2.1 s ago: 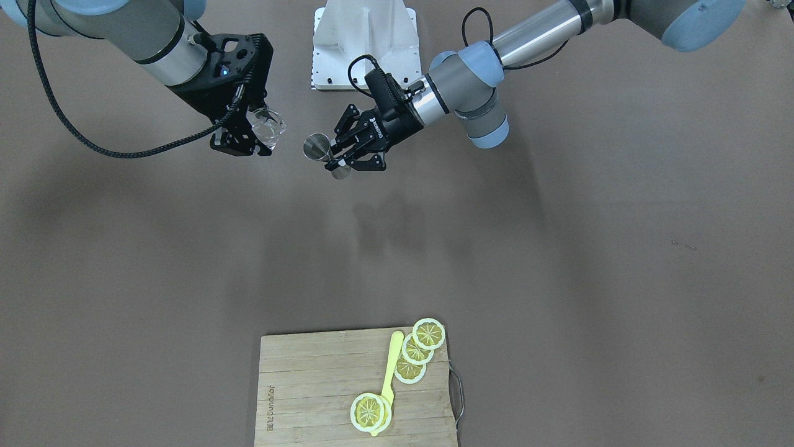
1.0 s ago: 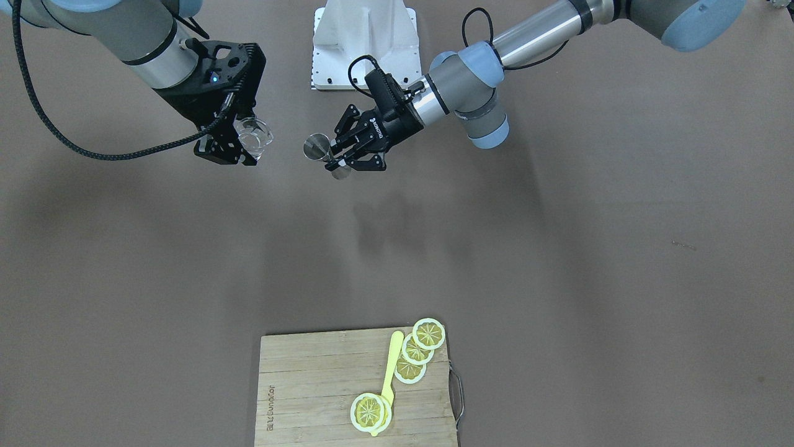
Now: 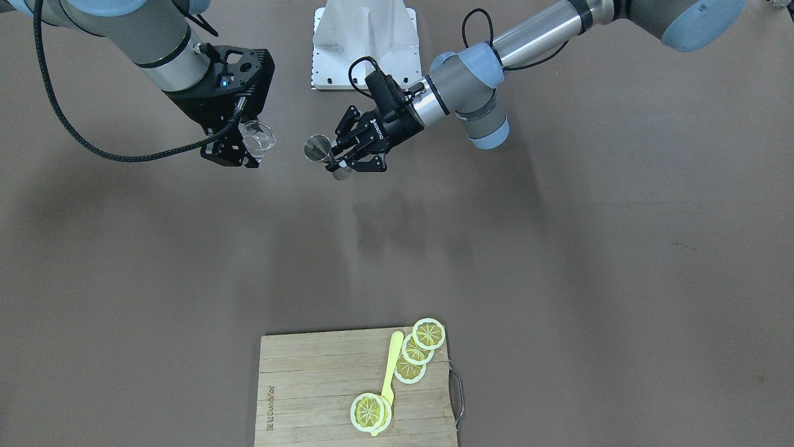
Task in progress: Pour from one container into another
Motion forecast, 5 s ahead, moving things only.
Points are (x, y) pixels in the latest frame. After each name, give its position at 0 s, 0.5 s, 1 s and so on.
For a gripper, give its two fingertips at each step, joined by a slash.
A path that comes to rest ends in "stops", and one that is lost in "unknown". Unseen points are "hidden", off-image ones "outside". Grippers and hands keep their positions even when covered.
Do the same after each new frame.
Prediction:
small clear glass cup: (256, 139) (264, 139) (275, 138) (284, 136) stops
robot's right gripper: (263, 144)/(256, 168) (266, 144)/(259, 169) (282, 140)/(276, 164) (287, 139)/(285, 162) (282, 139)/(282, 162) (278, 138)/(280, 162) (284, 141)/(285, 164) (287, 144)/(288, 168) (284, 142)/(285, 166) (282, 139)/(283, 164) (280, 137)/(281, 162)

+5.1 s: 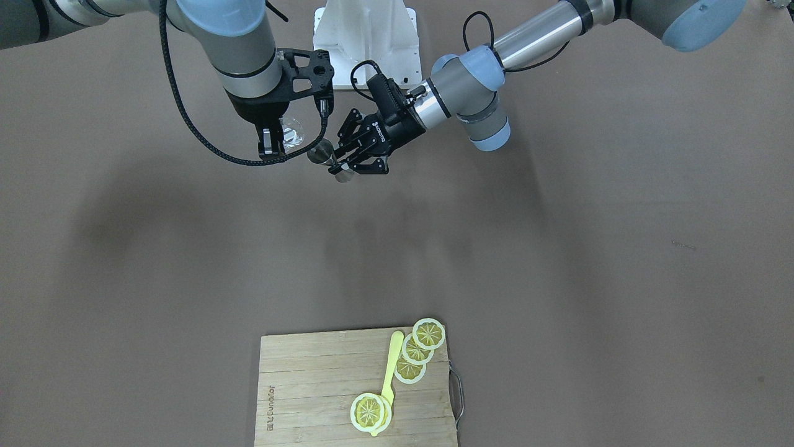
small clear glass cup: (288, 135) (293, 141) (298, 146) (299, 148) (296, 147) (295, 147) (294, 147) (294, 147) (295, 147) (293, 143) (291, 139)
robot's right gripper: (281, 137)/(282, 162) (289, 140)/(290, 165) (296, 144)/(298, 169) (298, 146)/(300, 171) (295, 145)/(297, 170) stops

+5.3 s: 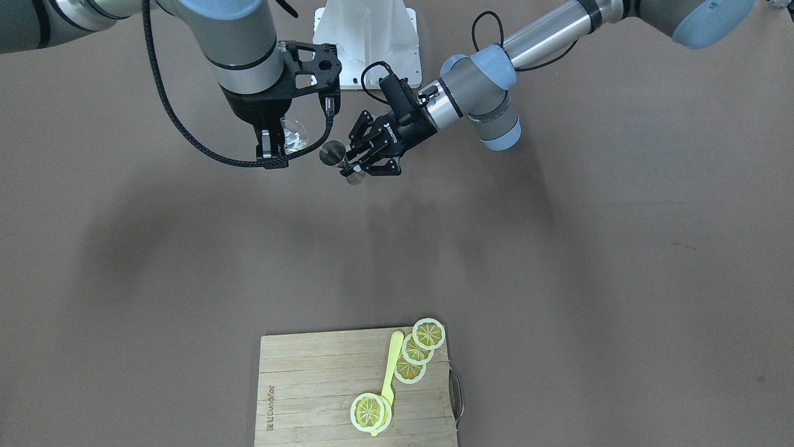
small clear glass cup: (290, 137) (246, 121) (199, 106) (117, 93) (79, 99) (45, 112) (21, 142) (4, 168) (2, 188) (3, 204) (7, 220)
steel double-cone jigger: (341, 163) (368, 150) (400, 138) (488, 131) (513, 134) (539, 139) (572, 147) (592, 155) (590, 161) (578, 177) (561, 198)
robot's left gripper: (341, 174)/(337, 165) (370, 158)/(366, 149) (427, 152)/(422, 143) (494, 146)/(487, 138) (521, 151)/(513, 144) (545, 156)/(536, 150) (575, 164)/(565, 160) (596, 167)/(587, 164) (586, 175)/(576, 172) (567, 182)/(558, 178) (557, 211)/(547, 208)
robot's right gripper: (281, 141)/(282, 167) (234, 121)/(232, 148) (174, 103)/(170, 130) (130, 100)/(124, 127) (91, 102)/(84, 128) (57, 113)/(48, 139) (26, 136)/(16, 164) (14, 160)/(4, 188) (7, 184)/outside (7, 196)/outside (19, 210)/outside

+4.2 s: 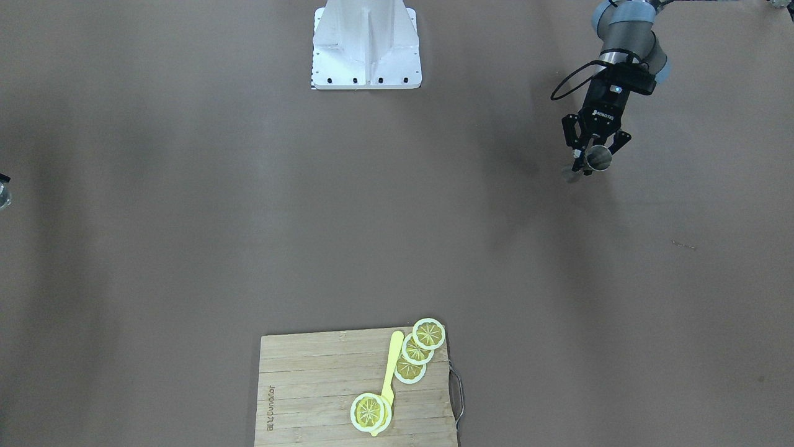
small clear glass cup: (1, 194) (4, 209) (8, 224) (25, 225) (41, 227) (64, 224) (79, 227) (91, 231) (102, 235) (108, 232) (112, 226)
steel double-cone jigger: (589, 163) (573, 184) (557, 204) (556, 208) (555, 212) (553, 214) (550, 216) (546, 218) stops
robot's left gripper: (581, 177)/(572, 174) (562, 187)/(553, 184) (558, 217)/(548, 214) (561, 223)/(551, 220) (557, 225)/(547, 222) (553, 228)/(543, 226) (551, 228)/(541, 225) (547, 227)/(536, 224) (549, 226)/(531, 220) (558, 221)/(524, 210) (553, 198)/(511, 180)
robot's right gripper: (6, 191)/outside (7, 196)/outside (29, 220)/(1, 247) (51, 237)/(25, 263) (66, 227)/(45, 251) (87, 222)/(71, 245) (106, 221)/(93, 243) (115, 229)/(103, 251) (123, 233)/(112, 255) (126, 225)/(118, 246) (128, 216)/(122, 238)

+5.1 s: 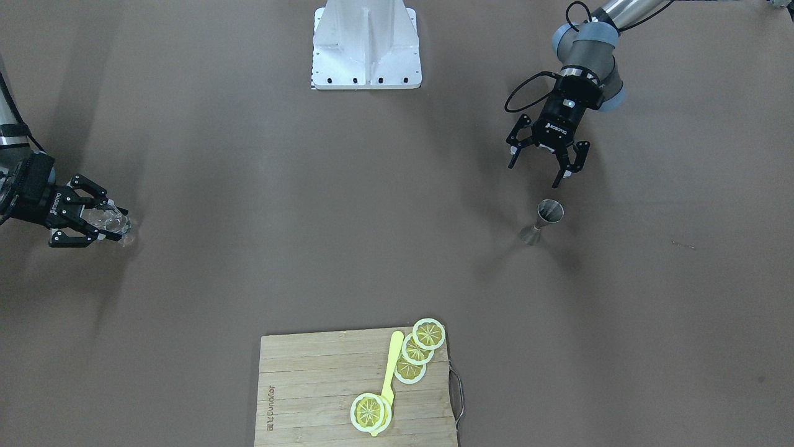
small clear glass cup: (113, 225) (113, 225) (111, 228) (109, 231) (112, 233) (115, 235) (117, 236) stops
robot's left gripper: (554, 188)/(513, 170) (563, 163)/(521, 144) (572, 156)/(526, 141) (568, 180)/(520, 165) (575, 206)/(523, 190) (636, 220)/(584, 208) (725, 201)/(679, 202) (785, 160)/(750, 167) outside/(769, 140) outside/(784, 134) outside/(784, 132)
robot's right gripper: (127, 216)/(121, 237) (126, 217)/(120, 239) (126, 219)/(120, 240) (125, 224)/(120, 244) (127, 225)/(120, 246) (129, 229)/(122, 250) (130, 231)/(123, 252) (131, 231)/(123, 253) (130, 232)/(122, 254) (130, 228)/(118, 258) (128, 221)/(112, 261)

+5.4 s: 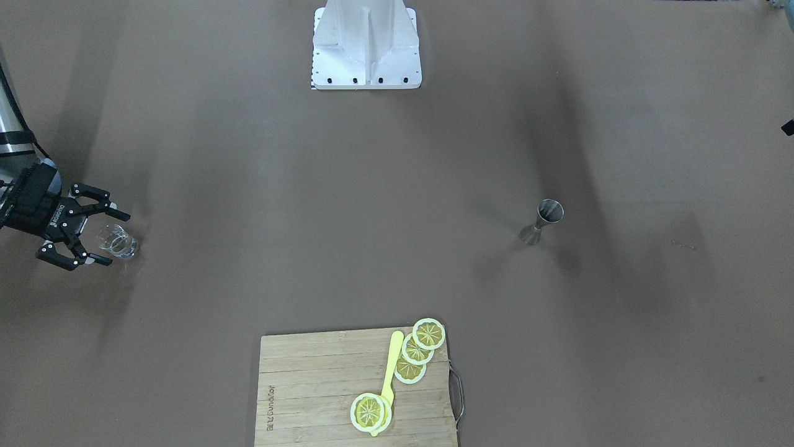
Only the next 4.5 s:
robot's right gripper: (129, 222)/(112, 262) (120, 225)/(99, 267) (91, 227)/(63, 273) (33, 242)/outside outside outside outside outside outside outside

